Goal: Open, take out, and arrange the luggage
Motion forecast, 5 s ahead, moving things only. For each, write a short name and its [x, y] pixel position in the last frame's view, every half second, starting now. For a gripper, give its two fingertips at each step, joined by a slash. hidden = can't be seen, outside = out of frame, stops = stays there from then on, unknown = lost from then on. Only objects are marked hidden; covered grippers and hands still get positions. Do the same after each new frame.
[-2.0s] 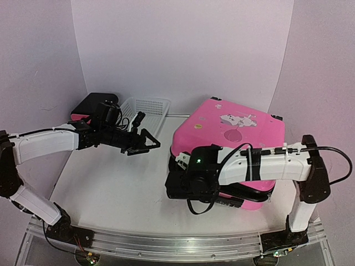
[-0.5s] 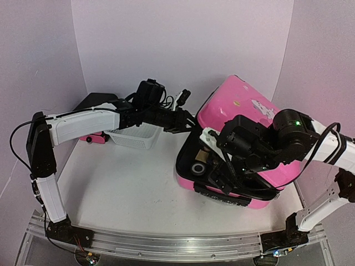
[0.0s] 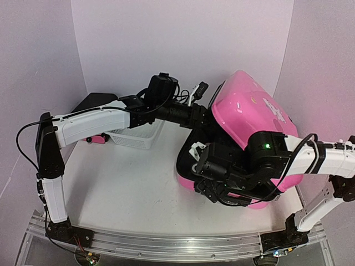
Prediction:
pink suitcase: [242, 142] [251, 145] [259, 146] [267, 143] [275, 141] stops
robot's left gripper: [215, 123]/[219, 123] [219, 123]/[226, 124] [178, 150]/[197, 154] [192, 163]/[205, 164] [194, 163]/[205, 164] [196, 162]/[197, 162] [175, 168]/[182, 170] [190, 150]/[206, 152] [197, 158]/[201, 159] [191, 157]/[198, 158] [157, 133]/[173, 135]
robot's right gripper: [204, 185]/[223, 164] [241, 158]/[260, 149] [258, 144]/[280, 136] [284, 123]/[307, 118] [305, 117]/[333, 113] [299, 114]/[326, 109] [306, 113]/[333, 110] [293, 120]/[320, 113] [276, 132]/[300, 120] [236, 146]/[261, 130] [231, 146]/[254, 136]

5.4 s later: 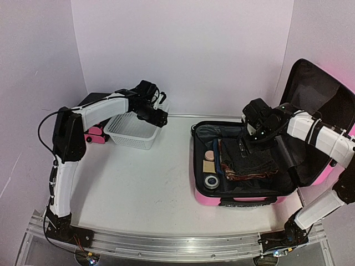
white plastic basket: [139, 122] [139, 122] [141, 132] [137, 151] [132, 162] [131, 162] [137, 161] [138, 165] [140, 170] stops
robot's left gripper: [151, 118]/[166, 123] [156, 128]/[160, 130] [154, 141]/[157, 142] [144, 169]/[147, 171] [133, 171]/[147, 181] [157, 138]/[176, 134] [173, 147]/[185, 144] [180, 165]/[187, 165] [184, 178]/[190, 180] [182, 181]/[192, 185] [164, 163]/[174, 167]
robot's right gripper: [241, 152]/[262, 145] [240, 157]/[260, 149] [234, 160]/[253, 152] [231, 160]/[250, 154] [228, 159]/[249, 156] [230, 158]/[251, 156] [231, 158]/[252, 155] [229, 159]/[249, 157] [222, 156]/[241, 154] stops

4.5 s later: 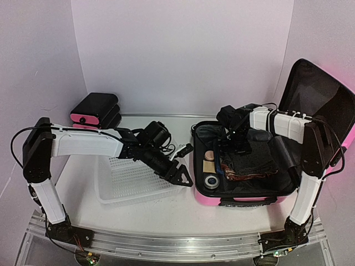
white plastic basket: [141, 172] [141, 172] [141, 172] [141, 172] [141, 172] [141, 172] [145, 171] [147, 171] stops
dark grey dotted cloth: [248, 156] [248, 156] [249, 156] [250, 156] [250, 155] [248, 155] [235, 154] [215, 157] [195, 161] [168, 169] [157, 173]
robot's left gripper: [182, 181]/[192, 185] [164, 163]/[174, 167] [123, 142]/[136, 143] [108, 144]/[124, 144] [92, 152]/[108, 147] [92, 164]/[109, 159] [105, 168]/[113, 164] [110, 168]/[118, 165] stops
robot's right gripper: [223, 158]/[241, 155] [223, 156]/[240, 155] [226, 159]/[235, 158] [231, 156]/[233, 156] [234, 151]/[236, 151] [234, 149]/[235, 149] [227, 143]/[228, 143] [196, 147]/[197, 147] [169, 154]/[170, 155] [143, 172]/[144, 172] [133, 175]/[134, 175]

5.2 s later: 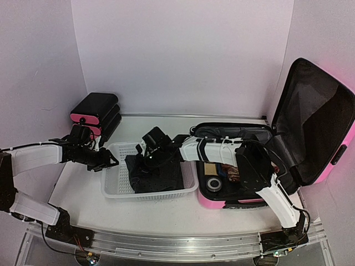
robot's left gripper: [112, 166]/[118, 163] [108, 164]/[118, 161] [101, 168]/[116, 165] [91, 157]/[107, 153] [90, 156]/[106, 152] [92, 156]/[107, 152] [92, 157]/[108, 153] [93, 158]/[108, 154] stops
robot's right gripper: [133, 176]/[134, 176] [129, 169]/[143, 173] [187, 143]/[207, 141] [220, 159]/[238, 153] [224, 165]/[236, 160] [224, 166]/[238, 161] [226, 168]/[240, 164] [228, 168]/[235, 167] [233, 165]/[235, 165] [234, 163]/[236, 163] [231, 157]/[233, 158]

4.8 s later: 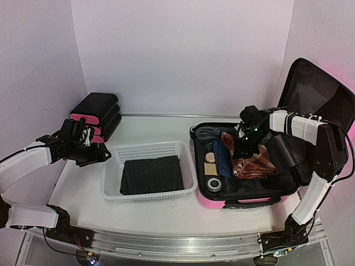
red plaid cloth: [249, 160] [245, 155] [229, 156] [213, 158] [198, 161] [183, 165] [164, 171] [157, 171] [153, 172] stops
robot's left gripper: [95, 159]/[110, 156] [95, 159]/[110, 155] [96, 159]/[112, 155] [101, 162]/[113, 158] [104, 166]/[113, 163] [106, 166]/[113, 164] [106, 166]/[112, 164] [106, 166]/[112, 164] [106, 166]/[112, 164] stops
robot's right gripper: [234, 159]/[236, 160] [231, 150]/[233, 151] [230, 146]/[231, 147] [203, 152]/[205, 152] [180, 161]/[182, 161] [160, 168]/[162, 168] [141, 177]/[143, 177] [133, 174]/[135, 174] [127, 176]/[135, 177] [125, 166]/[142, 169] [187, 143]/[205, 145]

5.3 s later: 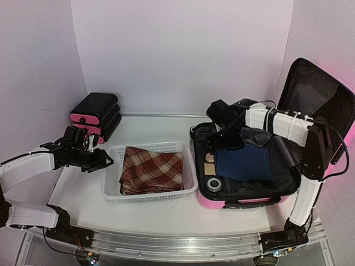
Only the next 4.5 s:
blue cloth: [242, 162] [242, 162] [243, 162] [244, 161] [244, 160] [241, 158] [225, 157] [203, 162] [180, 166] [166, 167]
robot's right gripper: [212, 153]/[233, 149] [213, 163]/[229, 160] [217, 162]/[230, 159] [225, 159]/[226, 159] [226, 158]/[227, 158] [223, 154]/[224, 155] [216, 144]/[217, 145] [188, 148]/[189, 149] [156, 155]/[158, 155] [134, 164]/[135, 165]

